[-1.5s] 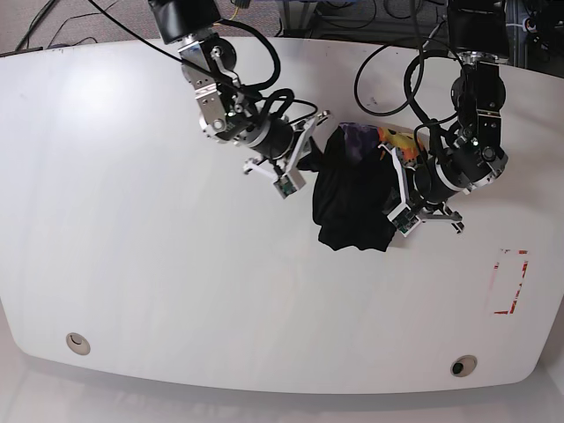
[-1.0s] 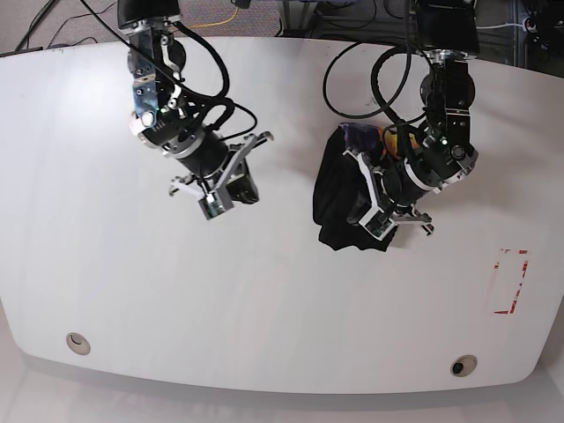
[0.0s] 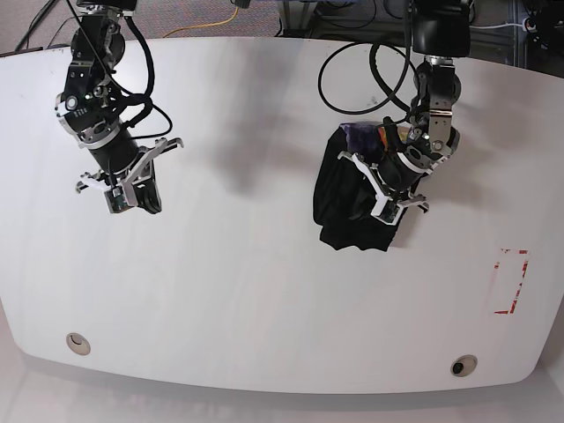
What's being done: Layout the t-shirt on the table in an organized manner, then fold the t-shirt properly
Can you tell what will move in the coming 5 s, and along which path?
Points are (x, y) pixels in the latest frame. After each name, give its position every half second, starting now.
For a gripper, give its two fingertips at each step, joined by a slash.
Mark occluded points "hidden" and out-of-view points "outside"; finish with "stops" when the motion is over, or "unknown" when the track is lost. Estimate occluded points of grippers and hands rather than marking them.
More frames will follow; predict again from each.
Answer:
folded black printed t-shirt: (363, 184) (399, 179) (436, 174) (471, 167) (467, 171) (463, 173) (474, 173) (511, 171) (527, 169) (528, 169) (532, 167)
robot's left gripper: (354, 220)/(354, 220) (374, 213)/(374, 213) (429, 202)/(428, 202) (471, 200)/(471, 200) (437, 217)/(437, 217) (404, 188)/(403, 188) (422, 173)/(422, 173) (483, 166)/(482, 166) (487, 182)/(486, 182) (458, 215)/(458, 215) (492, 201)/(492, 201)
robot's right gripper: (158, 213)/(157, 213) (163, 203)/(162, 203) (168, 201)/(167, 201) (169, 193)/(169, 193) (171, 190)/(170, 190) (171, 189)/(170, 190) (174, 188)/(173, 188) (175, 186)/(174, 187) (182, 186)/(181, 187) (191, 184)/(190, 184) (188, 184)/(187, 184)

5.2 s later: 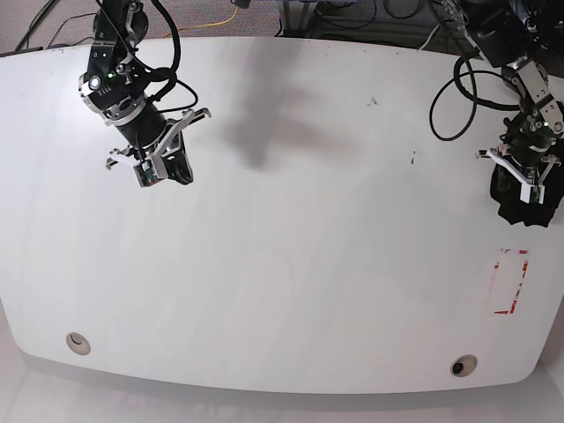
folded black printed t-shirt: (534, 166) (544, 164) (554, 162) (554, 162) (554, 162) (559, 161) stops
robot's left gripper: (504, 192)/(504, 192) (525, 171)/(525, 171) (546, 165)/(546, 165) (511, 181)/(511, 181) (511, 199)/(511, 199) (549, 185)/(549, 185) (533, 208)/(533, 208) (455, 224)/(455, 224) (434, 182)/(434, 182) (414, 129)/(414, 129) (416, 64)/(415, 64)
robot's right gripper: (188, 184)/(187, 184) (189, 183)/(188, 184) (189, 183)/(188, 184) (189, 183)/(188, 184) (188, 184)/(187, 184) (191, 182)/(190, 182) (182, 185)/(181, 186) (136, 215)/(135, 215) (134, 178)/(133, 178) (135, 115)/(134, 115) (150, 47)/(149, 47)

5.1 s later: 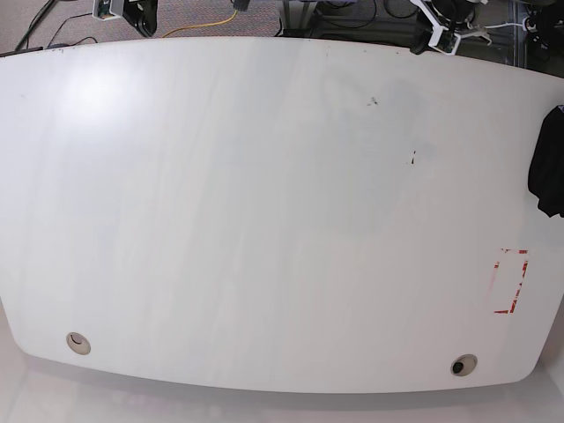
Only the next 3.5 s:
robot's left gripper: (415, 55)/(415, 55) (407, 10)/(407, 10) outside outside (389, 3)/(389, 3) outside (381, 8)/(381, 8) (387, 10)/(387, 10)
robot's right gripper: (149, 38)/(148, 38) outside outside outside outside (221, 0)/(220, 0) (224, 8)/(224, 7) (220, 10)/(219, 10)

